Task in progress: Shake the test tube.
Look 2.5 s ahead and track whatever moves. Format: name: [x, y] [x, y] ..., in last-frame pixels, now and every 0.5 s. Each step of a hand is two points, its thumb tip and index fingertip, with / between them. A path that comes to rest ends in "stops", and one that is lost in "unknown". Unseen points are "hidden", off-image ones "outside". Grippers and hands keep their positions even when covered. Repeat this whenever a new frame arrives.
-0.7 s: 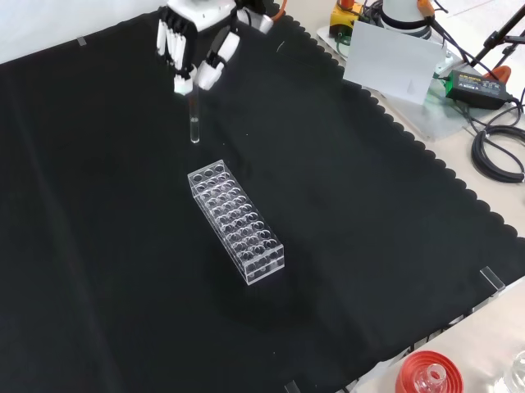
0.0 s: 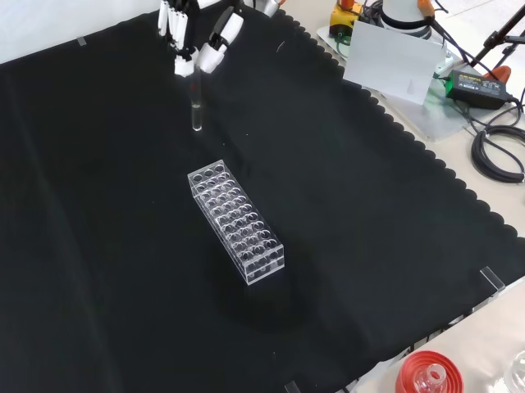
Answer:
clear test tube: [196, 89] [224, 112] [204, 95] [183, 62] [197, 75] [210, 88]
white robot hand: [204, 68]/[187, 72] [231, 84]/[213, 88] [212, 72]/[194, 77] [191, 43]/[172, 45] [206, 53]/[187, 55] [218, 63]/[200, 66]

